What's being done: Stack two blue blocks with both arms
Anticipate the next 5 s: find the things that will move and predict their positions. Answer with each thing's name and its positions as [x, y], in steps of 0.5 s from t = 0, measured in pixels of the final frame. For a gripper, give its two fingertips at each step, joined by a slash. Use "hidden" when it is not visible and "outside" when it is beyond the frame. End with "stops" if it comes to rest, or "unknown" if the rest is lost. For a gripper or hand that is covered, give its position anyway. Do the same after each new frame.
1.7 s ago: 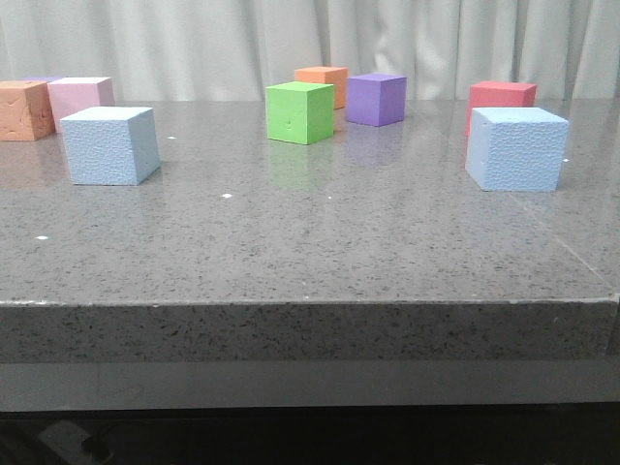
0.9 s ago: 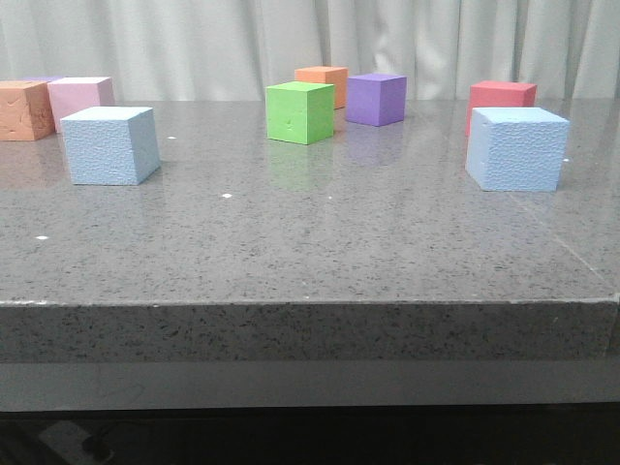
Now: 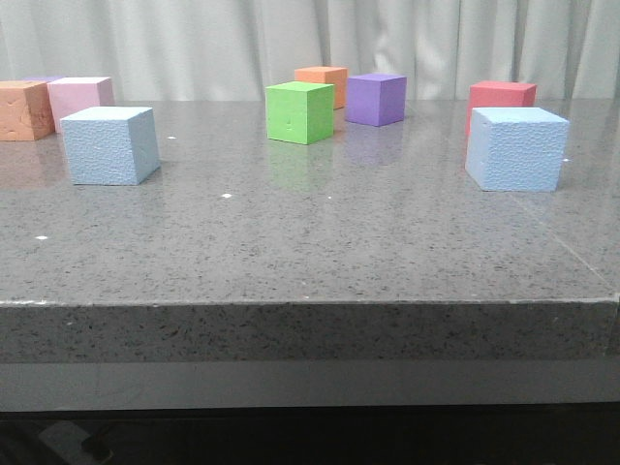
light blue foam block: [516, 148] [516, 148] [516, 148] [516, 148] [516, 148] [516, 148] [516, 148] [517, 148] [518, 147] [467, 126] [358, 107]
robot's right gripper: outside outside outside outside outside outside [524, 21]/[605, 16] [484, 64]/[559, 70] [472, 133]/[541, 137] [456, 102]/[513, 106] [312, 101]/[366, 108]

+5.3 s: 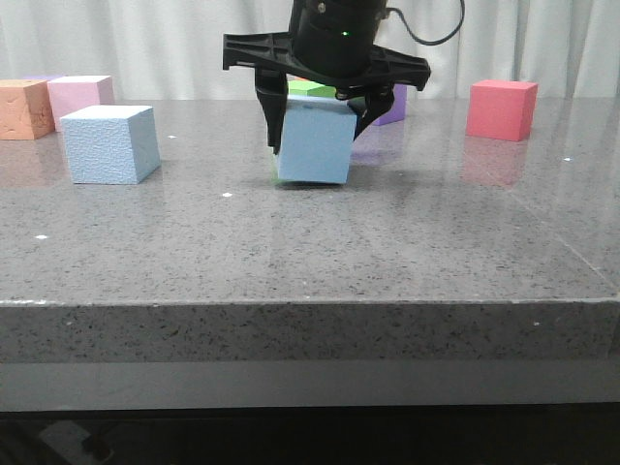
robot's left gripper: outside outside outside outside outside outside outside outside [60, 68]/[120, 62] [84, 126]/[141, 121] [86, 151]/[143, 147]
robot's right gripper: [281, 127]/[337, 135] [277, 116]/[335, 127] [336, 24]/[401, 32] outside outside outside stops

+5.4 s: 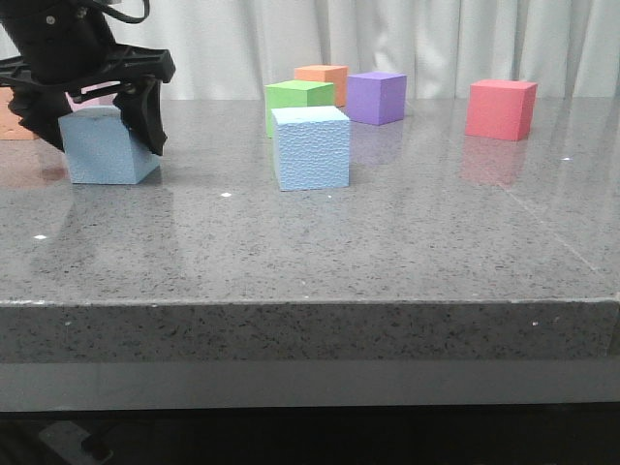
light blue foam block: [110, 145] [142, 84] [214, 32] [310, 9] [310, 35] [309, 56] [306, 61] [308, 74] [309, 80] stops
robot's left gripper: [87, 151]/[141, 148] [95, 131]/[139, 131] [238, 11]/[261, 11] outside/[312, 11] [303, 55]/[310, 73] [306, 53]/[314, 69] [302, 55]/[310, 72] [304, 72]/[313, 89] [306, 72]/[318, 94] outside outside

